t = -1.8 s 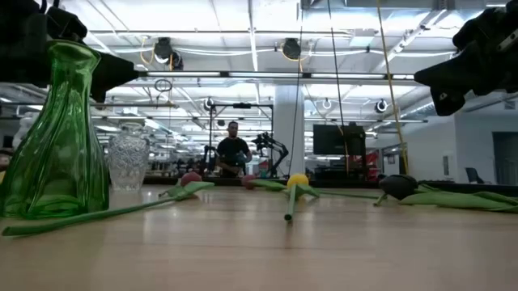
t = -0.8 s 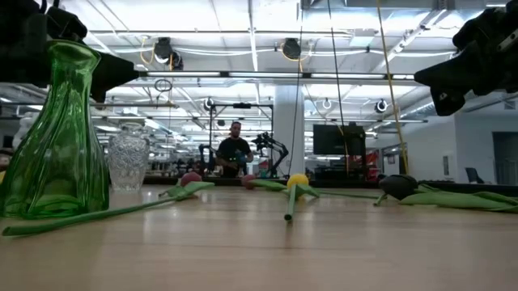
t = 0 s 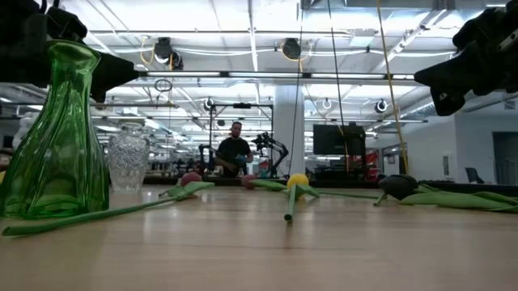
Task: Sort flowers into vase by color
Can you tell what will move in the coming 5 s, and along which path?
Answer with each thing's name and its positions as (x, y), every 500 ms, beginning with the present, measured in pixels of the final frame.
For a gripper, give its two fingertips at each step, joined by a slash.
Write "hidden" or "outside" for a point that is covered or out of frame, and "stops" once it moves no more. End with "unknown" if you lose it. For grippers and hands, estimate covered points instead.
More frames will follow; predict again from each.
robot's left gripper: (139, 76)/(134, 68) (139, 75)/(134, 67) (139, 63)/(134, 50) (138, 62)/(133, 46) (135, 38)/(126, 21) (139, 49)/(134, 34) (183, 44)/(183, 33) (241, 48)/(246, 38) (306, 48)/(313, 38) (296, 69)/(314, 52) (285, 82)/(304, 66)

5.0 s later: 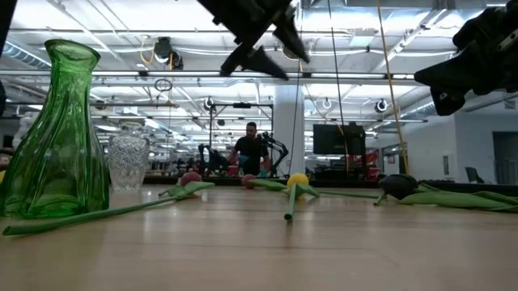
red tulip with long green stem: (125, 208) (125, 208) (125, 208) (125, 208) (124, 207) (121, 205) (206, 159) (216, 59) hidden hidden hidden
robot's left gripper: (285, 82)/(304, 66) (201, 141)/(228, 135) (182, 179)/(211, 179) (177, 191)/(206, 192) (183, 200)/(211, 201) (198, 201)/(199, 201) (239, 152)/(241, 151) (268, 37)/(269, 35) outside outside outside

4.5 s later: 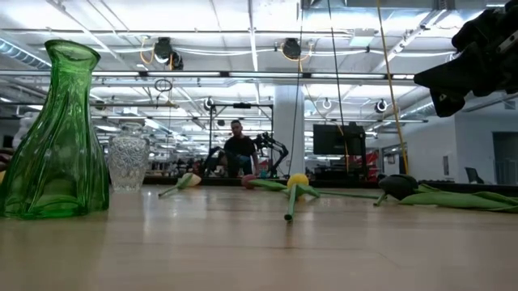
red tulip with long green stem: hidden hidden hidden hidden (64, 4) (73, 20) (77, 29) (82, 34) stops

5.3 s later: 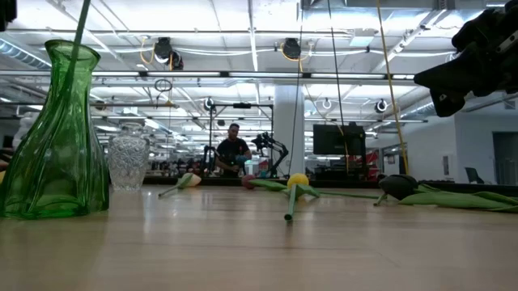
red tulip with long green stem: (79, 36) (96, 39) stops
robot's left gripper: outside outside outside outside outside (186, 16)/(192, 10) (188, 19)/(194, 14) stops
robot's right gripper: (415, 81)/(415, 81) (415, 81)/(415, 81) (415, 81)/(415, 81) (415, 81)/(415, 81) (415, 81)/(415, 81) (415, 81)/(415, 81) (414, 80)/(414, 80) (392, 52)/(392, 52) (377, 42)/(377, 42) (406, 90)/(407, 91) (398, 125)/(417, 126)

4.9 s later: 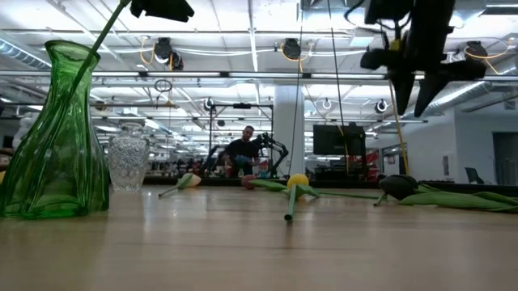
pale pink tulip: (384, 193) (380, 192) (361, 189) (362, 190) (368, 190) (369, 168) (323, 110) (276, 52) (245, 15) (241, 11) (242, 12)
robot's left gripper: (187, 20)/(193, 15) (188, 20)/(193, 16) (188, 19)/(193, 16) (188, 19)/(193, 16) (186, 20)/(191, 18) (188, 17)/(193, 15) outside outside outside outside outside
robot's right gripper: (401, 117)/(415, 119) (391, 174)/(416, 175) (372, 186)/(397, 193) (366, 187)/(389, 193) (387, 199)/(396, 201) (345, 154)/(345, 154) (295, 13)/(295, 13) outside outside stops

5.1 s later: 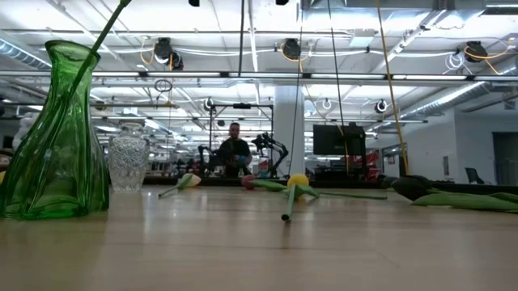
pale pink tulip: (242, 12) (246, 5) (244, 7) (244, 8) (242, 7) (225, 11) (187, 21) (148, 31) (142, 52) (144, 77) (142, 85)
robot's left gripper: outside outside outside outside outside outside outside (155, 23)/(155, 23) (148, 52)/(148, 52) (146, 85)/(146, 85) (145, 91)/(145, 90)
robot's right gripper: outside outside outside outside outside outside (300, 13)/(304, 24) (303, 38)/(307, 48) (304, 37)/(307, 46) stops

